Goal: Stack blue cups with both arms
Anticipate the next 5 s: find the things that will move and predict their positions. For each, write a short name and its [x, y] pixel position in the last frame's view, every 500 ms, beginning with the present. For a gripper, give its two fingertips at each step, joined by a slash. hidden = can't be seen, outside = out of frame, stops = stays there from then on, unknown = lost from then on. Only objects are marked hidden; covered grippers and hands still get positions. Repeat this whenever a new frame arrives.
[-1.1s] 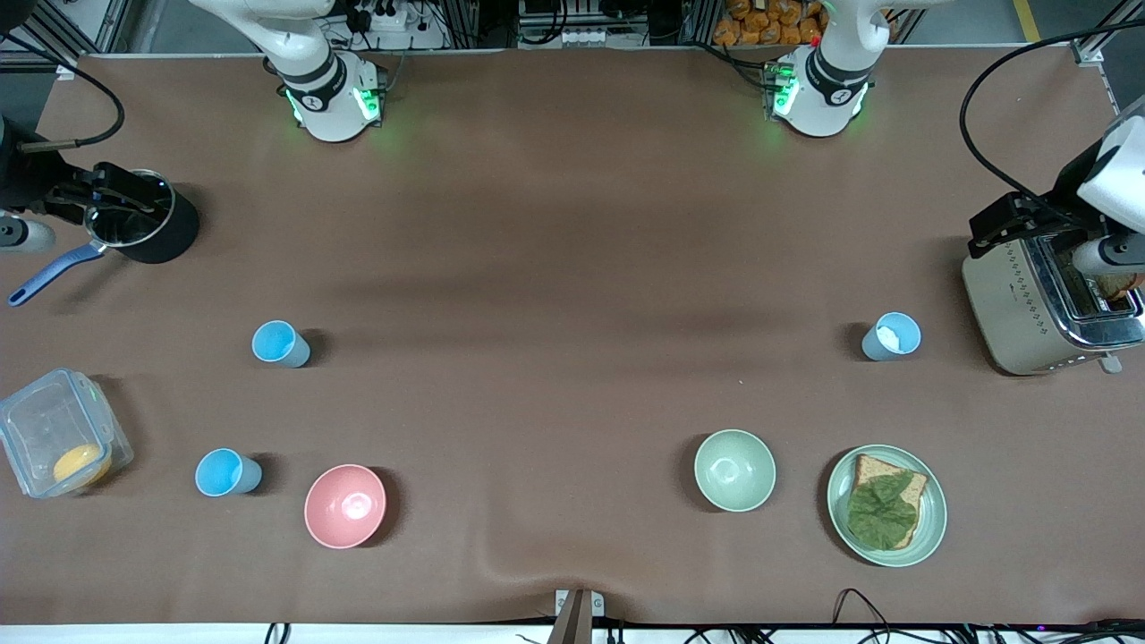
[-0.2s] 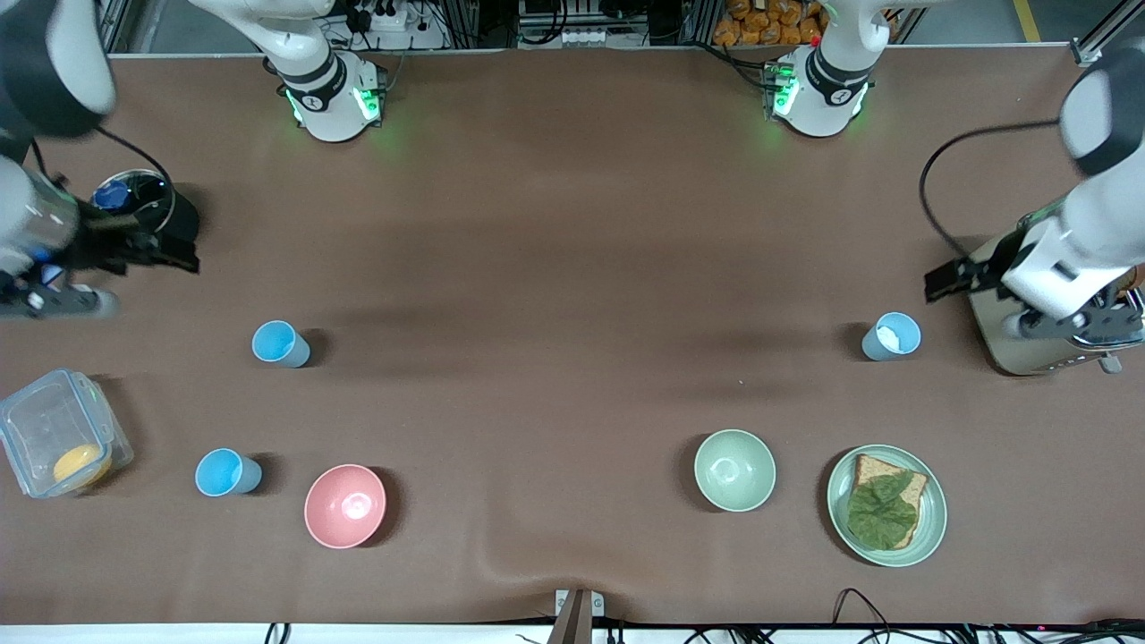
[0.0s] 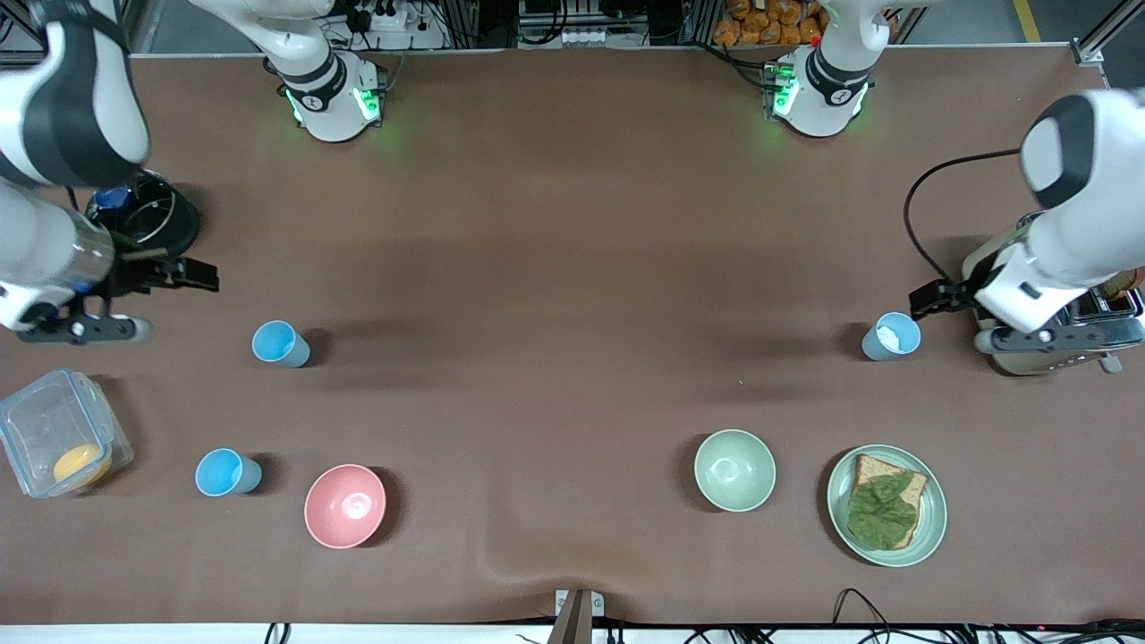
pale blue cup: [891, 336] [891, 336] [891, 336] [890, 337] [871, 343] [803, 355] [690, 330] [597, 310] [563, 303] stops
robot's left gripper: [916, 315]/[976, 313] [904, 334]/[954, 331] [888, 341]/[928, 338] [898, 341]/[916, 340] [901, 346]/[902, 346] [824, 358]/[826, 358] [705, 330]/[706, 330] [603, 302]/[605, 301] [578, 294]/[580, 294] [562, 303]/[578, 298] [612, 316]/[666, 296]
robot's right gripper: [152, 287]/[214, 285] [170, 313]/[226, 313] [203, 326]/[254, 325] [216, 334]/[266, 333] [225, 340]/[273, 338] [245, 345]/[283, 343] [264, 345]/[268, 345] [261, 344]/[264, 344] [261, 344]/[263, 344] stops

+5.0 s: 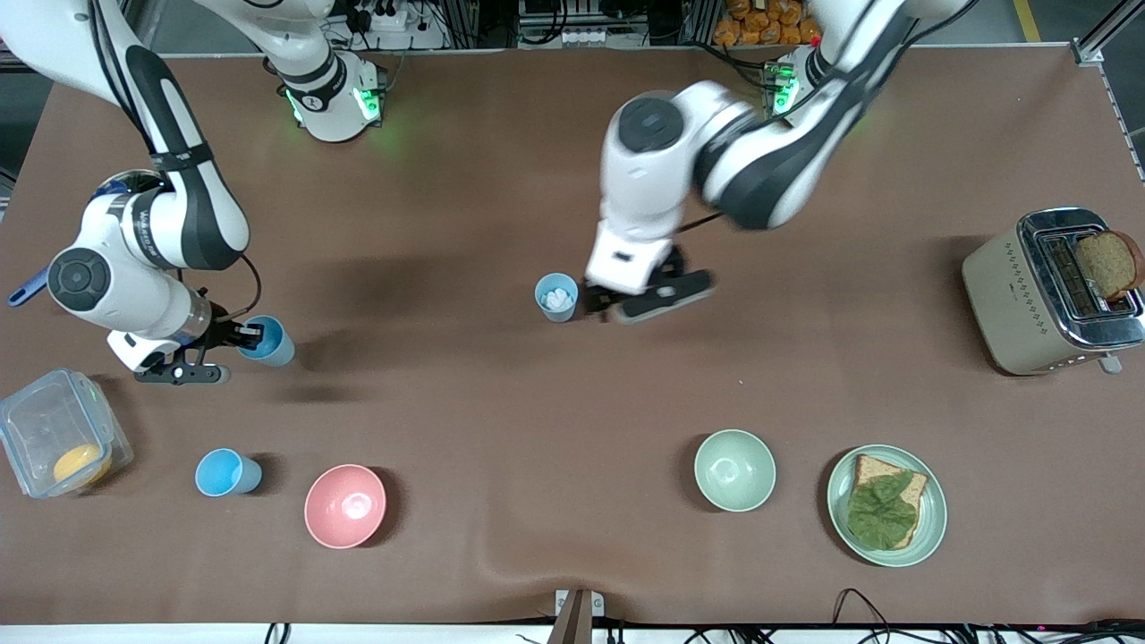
bright blue cup: [267, 340] [282, 340] [319, 342] [384, 330] [462, 307] [540, 283] [559, 282] stops
robot's left gripper: [602, 317]/[653, 297] [796, 320]/[863, 306] [886, 291]/[958, 284] [952, 253]/[1030, 251] [951, 246]/[1030, 245] [947, 240]/[1027, 239] [943, 235]/[1022, 234] [945, 234]/[1024, 233] [960, 233]/[1039, 230] [961, 232]/[1040, 229] [979, 235]/[1056, 229]
robot's right gripper: [251, 344]/[253, 344] [260, 345]/[263, 346] [300, 344]/[302, 344] [365, 334]/[367, 334] [466, 301]/[468, 302] [537, 275]/[540, 276] [540, 274]/[542, 275] [537, 272]/[548, 276] [475, 269]/[523, 284] [321, 313]/[375, 320] [207, 297]/[268, 299]

